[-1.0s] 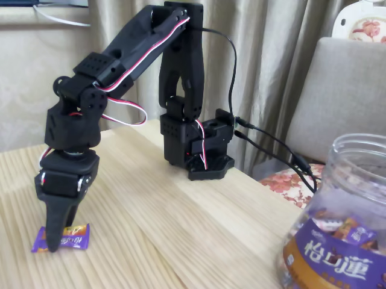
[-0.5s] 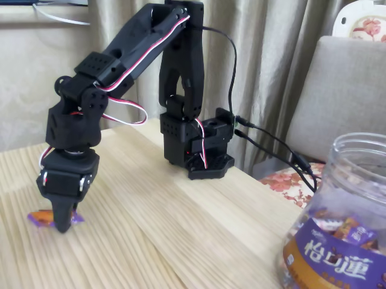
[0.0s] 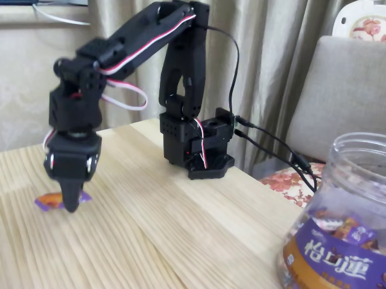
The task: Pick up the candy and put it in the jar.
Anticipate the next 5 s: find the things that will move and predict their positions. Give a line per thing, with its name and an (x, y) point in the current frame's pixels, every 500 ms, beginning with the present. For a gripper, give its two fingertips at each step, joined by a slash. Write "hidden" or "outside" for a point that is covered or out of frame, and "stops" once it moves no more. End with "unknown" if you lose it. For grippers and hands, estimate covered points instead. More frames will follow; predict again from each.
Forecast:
purple and orange wrapped candy: (63, 200) (78, 137) (136, 97) (194, 135) (233, 215) (234, 227) (231, 225) stops
black robot gripper: (71, 212)/(74, 207) (89, 151)/(91, 146) (149, 110)/(151, 106) (246, 88)/(245, 88) (348, 70)/(343, 75) (252, 66)/(250, 69) (114, 81)/(116, 81) (68, 102)/(71, 102) (63, 129)/(66, 132) (88, 169)/(91, 172) (90, 171)/(94, 174)

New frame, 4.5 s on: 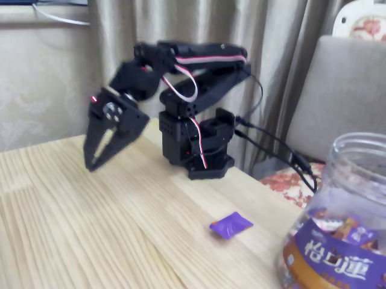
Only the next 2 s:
black robot gripper: (88, 169)/(91, 172) (90, 171)/(94, 174) (92, 173)/(98, 177) stops

